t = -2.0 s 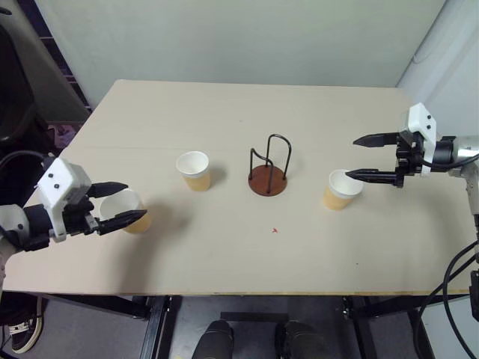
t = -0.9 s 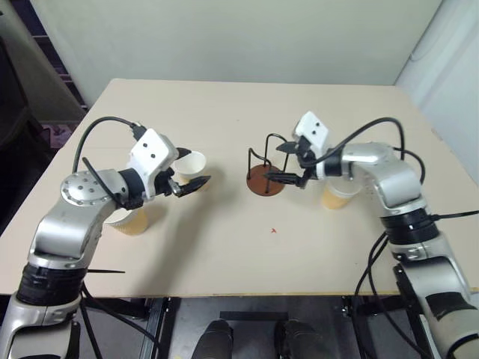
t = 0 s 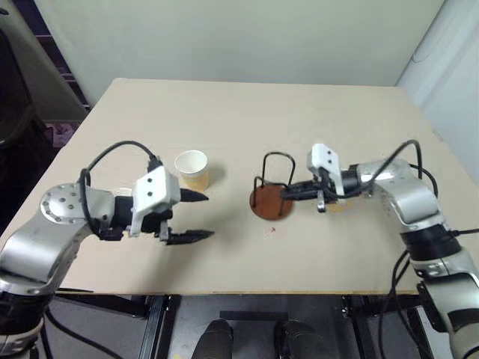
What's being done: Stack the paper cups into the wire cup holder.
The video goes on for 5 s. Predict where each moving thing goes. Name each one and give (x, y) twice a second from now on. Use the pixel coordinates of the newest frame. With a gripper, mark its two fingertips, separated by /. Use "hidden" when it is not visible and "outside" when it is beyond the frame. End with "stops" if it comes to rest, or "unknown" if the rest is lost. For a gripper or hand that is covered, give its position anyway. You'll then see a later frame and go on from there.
wire cup holder with wooden base: (272, 189) (272, 218) stops
tan and white paper cup: (342, 189) (339, 188) (339, 188) (338, 188) (332, 188) (290, 161) (271, 215) stops
tan and white paper cup: (194, 171) (194, 171) (194, 171) (192, 171) (191, 171) (191, 171) (189, 172) (189, 172) (187, 172) (186, 171) (221, 132)
left gripper: (209, 198)/(215, 233) (209, 210)/(212, 245) (213, 162)/(222, 199) (227, 171)/(236, 204) (227, 174)/(238, 206) (208, 177)/(218, 209) (207, 180)/(217, 213) (190, 162)/(197, 179) (184, 169)/(186, 196) (186, 176)/(188, 186) (214, 138)/(228, 151)
right gripper: (282, 191)/(281, 196) (284, 217)/(285, 225) (322, 192)/(333, 230) (325, 184)/(328, 211) (330, 188)/(323, 197) (303, 159)/(289, 175) (275, 185)/(283, 218) (293, 155)/(294, 194) (299, 164)/(300, 203) (303, 166)/(303, 205) (333, 156)/(329, 193)

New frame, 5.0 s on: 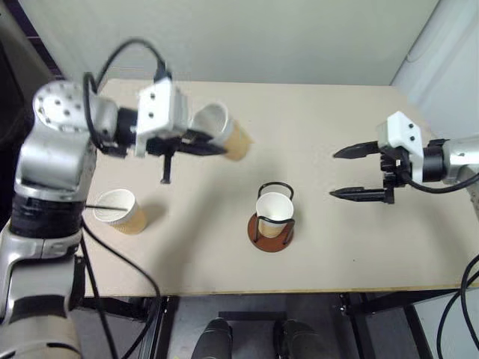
wire cup holder with wooden base: (272, 221) (272, 221) (272, 221) (270, 221) (263, 221) (260, 218) (260, 218) (260, 218) (260, 218) (264, 221) (264, 221)
tan and white paper cup: (274, 215) (274, 215) (274, 215) (271, 215) (264, 216) (260, 214) (260, 214) (260, 214) (260, 214) (265, 216) (266, 216)
tan and white paper cup: (221, 132) (262, 175) (275, 189) (273, 210) (265, 211) (261, 209) (261, 209) (261, 209) (261, 209) (266, 212) (266, 211)
tan and white paper cup: (121, 212) (123, 212) (123, 212) (118, 216) (107, 224) (105, 222) (104, 227) (124, 220) (242, 166) (262, 190) (267, 203)
left gripper: (214, 138)/(228, 151) (252, 180)/(260, 195) (266, 192)/(268, 207) (230, 190)/(217, 219) (124, 188)/(123, 220) (84, 215)/(84, 245) (93, 231)/(91, 253) (109, 228)/(116, 236) (220, 171)/(228, 184) (244, 190)/(241, 203) (248, 187)/(235, 209)
right gripper: (333, 156)/(329, 193) (349, 169)/(349, 209) (352, 169)/(349, 208) (328, 164)/(329, 207) (272, 161)/(283, 208) (244, 164)/(251, 207) (250, 164)/(254, 207) (260, 166)/(265, 209) (356, 160)/(350, 199) (362, 159)/(353, 199) (355, 156)/(348, 198)

